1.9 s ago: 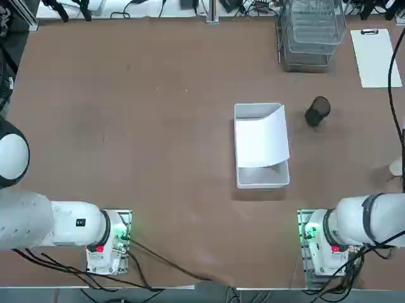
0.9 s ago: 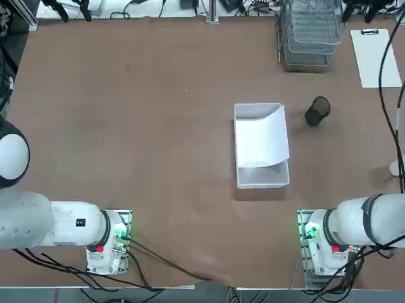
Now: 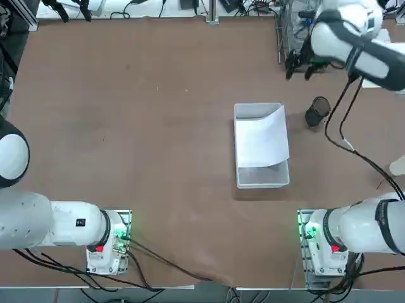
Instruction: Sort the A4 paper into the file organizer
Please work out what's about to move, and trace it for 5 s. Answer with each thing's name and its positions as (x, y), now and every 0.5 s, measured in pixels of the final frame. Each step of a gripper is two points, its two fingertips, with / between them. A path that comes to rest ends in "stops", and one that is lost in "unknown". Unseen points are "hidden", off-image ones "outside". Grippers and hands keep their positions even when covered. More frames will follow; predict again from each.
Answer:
right gripper: (288, 79)/(307, 80) (284, 97)/(301, 97) (281, 109)/(296, 109) (279, 120)/(293, 121) (279, 124)/(292, 124) (278, 127)/(290, 127) (278, 128)/(287, 128) (278, 128)/(285, 128) (280, 130)/(283, 130) (281, 129)/(284, 129) (282, 123)/(285, 123)

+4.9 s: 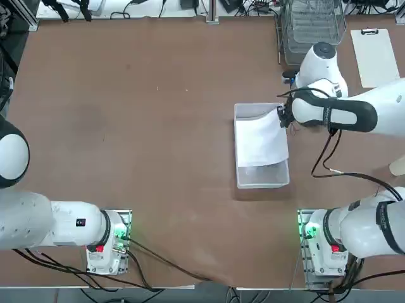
white A4 paper sheet: (262, 138) (265, 129) (271, 112) (289, 72) (304, 42) (316, 23) (321, 7) (320, 1) hidden hidden (326, 3)
right gripper: (282, 127)/(285, 127) (283, 111)/(286, 111) (289, 92)/(292, 92) (310, 53)/(314, 53) (321, 33)/(325, 34) outside outside outside outside outside outside

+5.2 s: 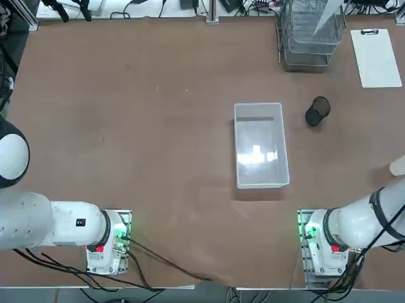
white A4 paper sheet: (332, 4) (330, 4) (324, 3) (321, 3) (319, 5) (318, 6) (318, 6) (318, 8) (320, 8) (324, 9) (326, 11)
right gripper: outside outside outside outside outside outside outside outside (349, 1)/(350, 3) (352, 4)/(353, 6) (354, 8)/(355, 11)

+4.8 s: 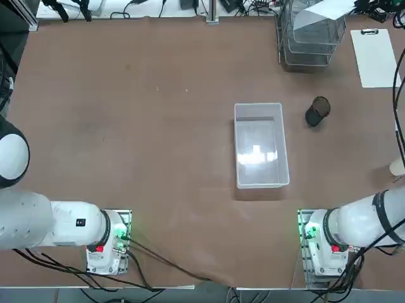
white A4 paper sheet: (325, 10) (327, 13) (329, 18) (327, 27) (323, 33) (324, 35) (326, 33) (328, 30) (329, 28) (334, 21) (331, 22)
right gripper: (354, 5)/(354, 8) (354, 10)/(355, 13) (356, 18)/(357, 20) (357, 22)/(358, 25) (356, 25)/(357, 27) (352, 23)/(353, 25) (352, 20)/(353, 23) (351, 17)/(353, 19) (352, 15)/(353, 17) (357, 9)/(358, 12) (354, 12)/(355, 14)

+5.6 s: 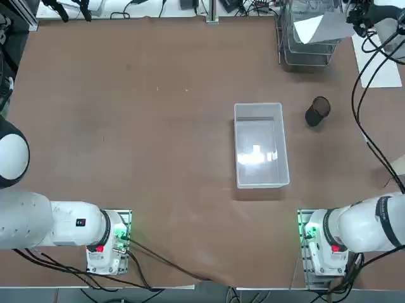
white A4 paper sheet: (324, 28) (321, 31) (319, 33) (319, 33) (319, 32) (319, 30) (319, 29) (317, 30) (316, 30) (316, 32) (316, 35)
right gripper: (346, 19)/(347, 21) (340, 27)/(341, 30) (336, 32)/(337, 34) (335, 29)/(336, 31) (333, 24)/(334, 27) (333, 22)/(334, 25) (334, 22)/(335, 24) (331, 24)/(332, 27) (331, 25)/(331, 28) (330, 27)/(331, 30) (327, 40)/(328, 43)

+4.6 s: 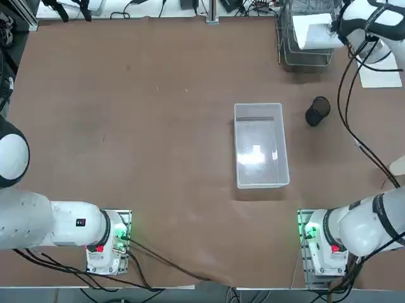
right gripper: (330, 28)/(331, 30) (327, 41)/(328, 43) (328, 38)/(329, 41) (331, 26)/(331, 29) (330, 24)/(330, 27) (328, 28)/(328, 30) (328, 32)/(328, 34) (328, 39)/(328, 41) (328, 37)/(329, 40) (327, 40)/(328, 42) (327, 45)/(327, 48)

